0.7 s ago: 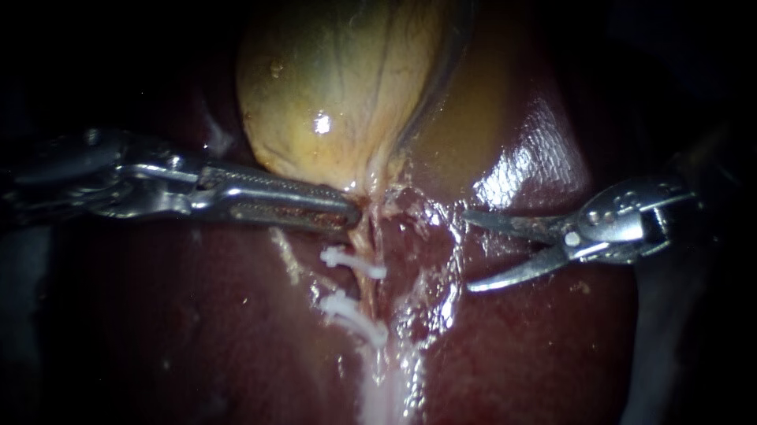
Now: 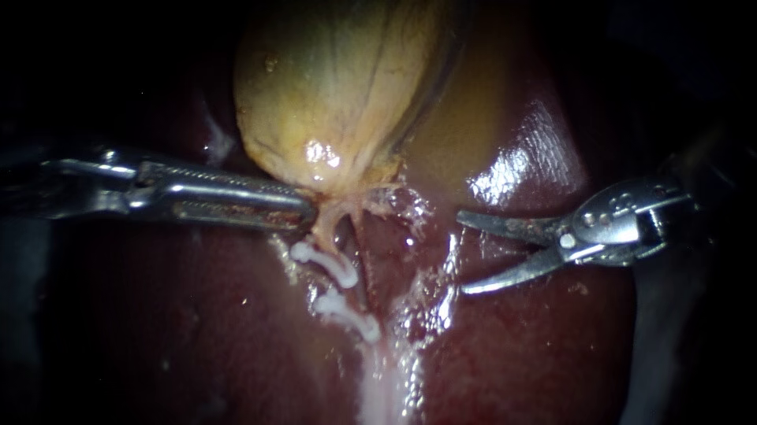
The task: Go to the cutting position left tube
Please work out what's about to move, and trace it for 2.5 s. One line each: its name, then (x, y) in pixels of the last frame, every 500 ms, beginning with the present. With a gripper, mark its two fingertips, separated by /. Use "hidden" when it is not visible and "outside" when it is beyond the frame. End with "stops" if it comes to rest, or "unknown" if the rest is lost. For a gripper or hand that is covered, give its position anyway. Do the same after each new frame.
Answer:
right gripper: (457, 216)/(461, 289) (431, 231)/(435, 305) (385, 254)/(382, 324) (341, 273)/(333, 336) (310, 279)/(299, 323) (278, 286)/(265, 310)

